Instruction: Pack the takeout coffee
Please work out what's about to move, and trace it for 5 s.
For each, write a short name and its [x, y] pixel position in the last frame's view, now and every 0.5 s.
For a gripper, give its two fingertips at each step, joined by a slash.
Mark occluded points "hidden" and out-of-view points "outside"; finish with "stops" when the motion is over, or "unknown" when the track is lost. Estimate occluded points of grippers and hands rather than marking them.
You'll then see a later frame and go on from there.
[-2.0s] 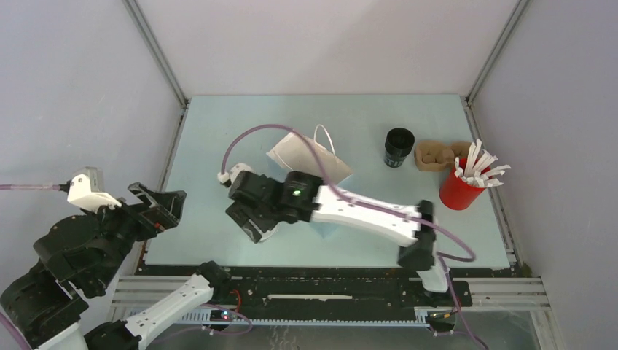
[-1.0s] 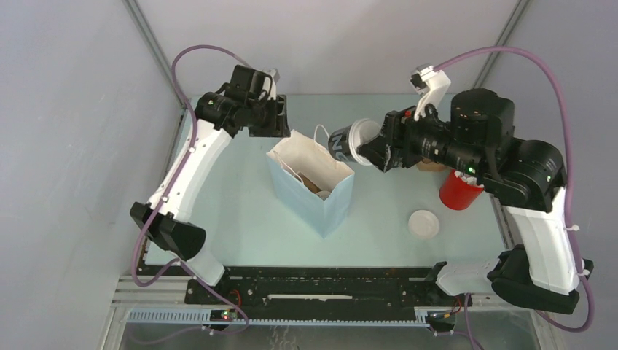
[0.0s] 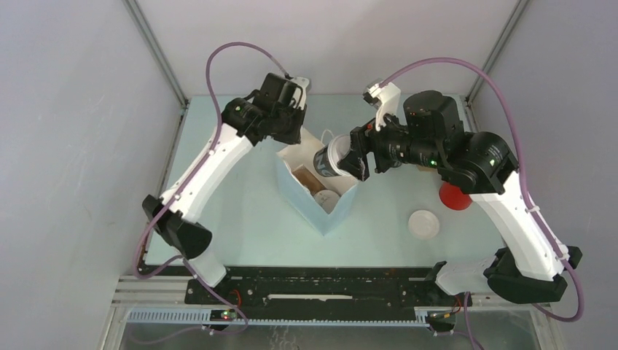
light blue paper bag: [316, 181] [297, 174] [295, 180] [323, 193] [332, 205] [327, 207] [324, 207] [326, 208] [325, 209] [317, 207] [303, 214]
black coffee cup with white lid: [333, 158] [318, 172] [311, 184] [317, 183] [334, 206] hidden hidden hidden hidden hidden hidden
black coffee cup with white lid: [326, 201] [300, 178] hidden hidden hidden hidden hidden hidden hidden hidden hidden
brown cardboard cup carrier: [316, 189] [298, 173] [295, 178] hidden hidden hidden hidden hidden hidden hidden hidden
robot's left gripper: [299, 138]/[299, 138] [287, 140]/[287, 140] [287, 148]/[287, 148] [310, 152]/[310, 152] [320, 168]/[320, 168] [306, 176]/[306, 176] [296, 175]/[296, 175] [297, 175]/[297, 175] [296, 179]/[296, 179] [287, 188]/[287, 188] [272, 195]/[272, 195]
robot's right gripper: [340, 163]/[360, 147] [324, 181]/[343, 160] [311, 192]/[328, 170] [314, 193]/[332, 170] [327, 208]/[345, 185] [316, 212]/[332, 190] [300, 212]/[314, 188] [314, 222]/[327, 198] [303, 206]/[319, 185] [298, 204]/[314, 184] [292, 222]/[305, 201]

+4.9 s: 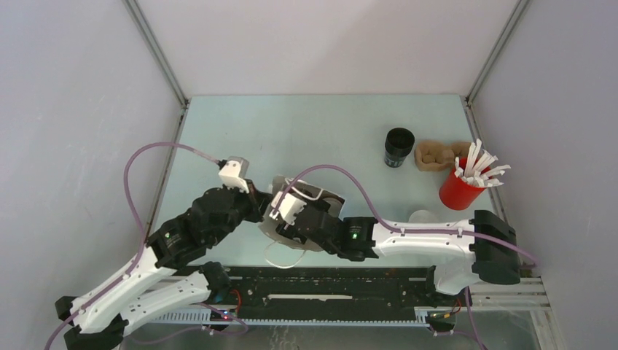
light blue paper bag: [303, 214] [301, 217] [299, 216] [302, 215] [305, 211] [307, 208] [309, 205] [308, 203] [306, 202] [304, 200] [306, 193]
black coffee cup with white lid: hidden hidden hidden hidden hidden [333, 199] [332, 196] [330, 194] [327, 192] [326, 190] [327, 186]
robot's right gripper: [292, 222]/[305, 200] [283, 220]/[295, 198] [288, 215]/[299, 194] [288, 215]/[299, 194] [294, 216]/[305, 195] [299, 213]/[312, 192] [297, 211]/[312, 192] [293, 210]/[308, 191] [289, 208]/[303, 189] stops

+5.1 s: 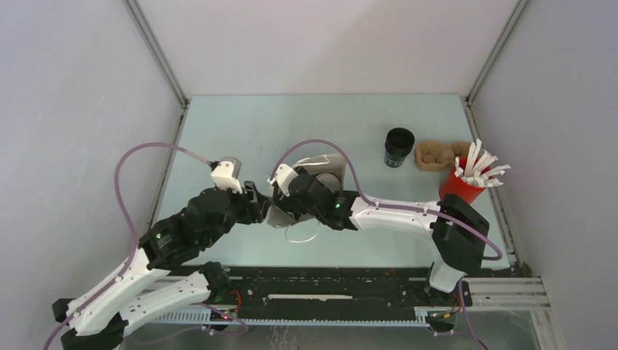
light blue paper bag: [306, 190] [304, 181] [303, 171] [304, 167] [306, 167] [307, 172] [307, 177] [315, 173] [334, 157] [321, 170] [317, 157]
black coffee cup with white lid: hidden hidden hidden hidden hidden hidden hidden [301, 179] [323, 161] [313, 178] hidden
black coffee cup with white lid: [327, 185] hidden hidden hidden hidden hidden hidden [329, 169] [352, 151] [344, 177] hidden
brown cardboard cup carrier: hidden hidden hidden hidden hidden hidden hidden [312, 176] [335, 161] [326, 179] hidden
robot's left gripper: [256, 197]/[272, 198] [231, 193]/[252, 191] [228, 193]/[252, 190] [218, 192]/[243, 188] [218, 191]/[243, 188] [221, 190]/[246, 187] [224, 190]/[249, 187] [228, 189]/[253, 186] [236, 175]/[261, 173] [249, 165]/[271, 164] [249, 165]/[270, 163]
robot's right gripper: [289, 201]/[303, 183] [288, 193]/[301, 175] [290, 190]/[303, 172] [288, 185]/[301, 168] [291, 184]/[304, 166] [294, 184]/[310, 162] [295, 179]/[312, 157] [288, 159]/[309, 137] [296, 145]/[318, 127] [295, 164]/[317, 149] [292, 165]/[314, 155]

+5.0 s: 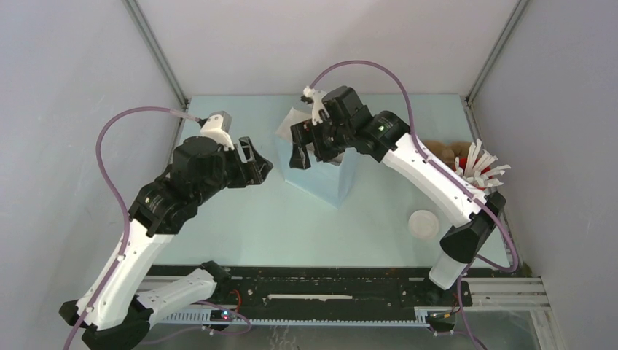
robot's left gripper: [249, 166]/[270, 163] [247, 167]/[268, 165] [238, 166]/[265, 165] [235, 170]/[264, 175] stops
robot's right gripper: [293, 162]/[315, 153] [298, 138]/[317, 140] [377, 111]/[398, 121] [443, 156]/[467, 163] [447, 164]/[458, 164] [457, 162]/[458, 162] [465, 153]/[465, 153] [454, 160]/[473, 161] [450, 172]/[463, 172] [453, 175]/[459, 175] [460, 170]/[460, 170]

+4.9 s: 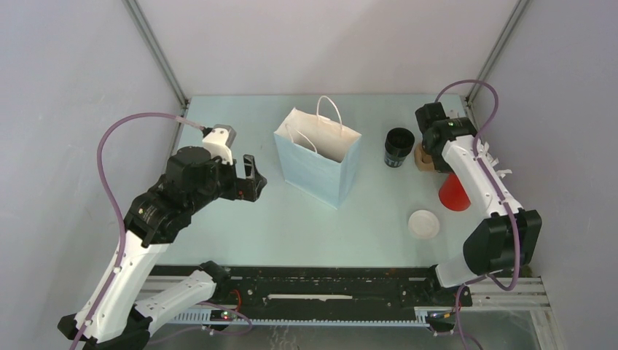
white paper-wrapped straw: hidden [463, 170] [410, 149] [351, 135] [351, 126] [357, 121] [331, 137] hidden hidden hidden [331, 162]
robot's left gripper: [235, 174]/[265, 179] [235, 174]/[264, 179] [237, 172]/[266, 175] [230, 178]/[258, 177] [224, 182]/[253, 181] [226, 182]/[255, 181] [224, 183]/[253, 182] [219, 184]/[249, 186] [214, 185]/[244, 187] [213, 186]/[244, 189] [221, 185]/[250, 188]
robot's right gripper: [459, 172]/[459, 172] [467, 162]/[467, 162] [453, 145]/[453, 145] [387, 127]/[387, 127] [392, 117]/[392, 117] [388, 105]/[388, 105] [355, 104]/[355, 104] [342, 105]/[342, 105] [330, 102]/[330, 102] [314, 124]/[330, 100] [442, 135]/[480, 134]

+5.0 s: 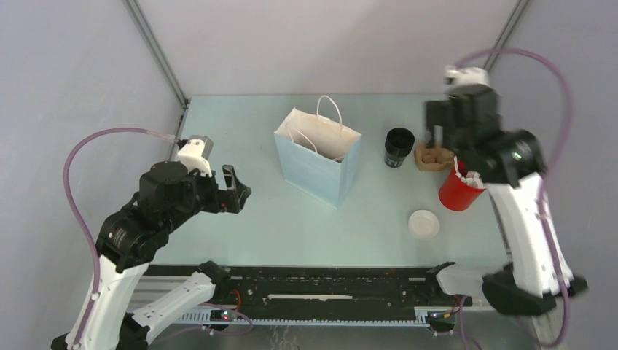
robot's right gripper: [434, 132]/[472, 128] [450, 156]/[476, 164] [452, 164]/[465, 164] [459, 165]/[459, 165] [475, 163]/[475, 163] [479, 161]/[479, 161] [477, 157]/[488, 159] [462, 159]/[481, 165] [449, 160]/[461, 160] [455, 162]/[461, 161] [458, 166]/[458, 166]

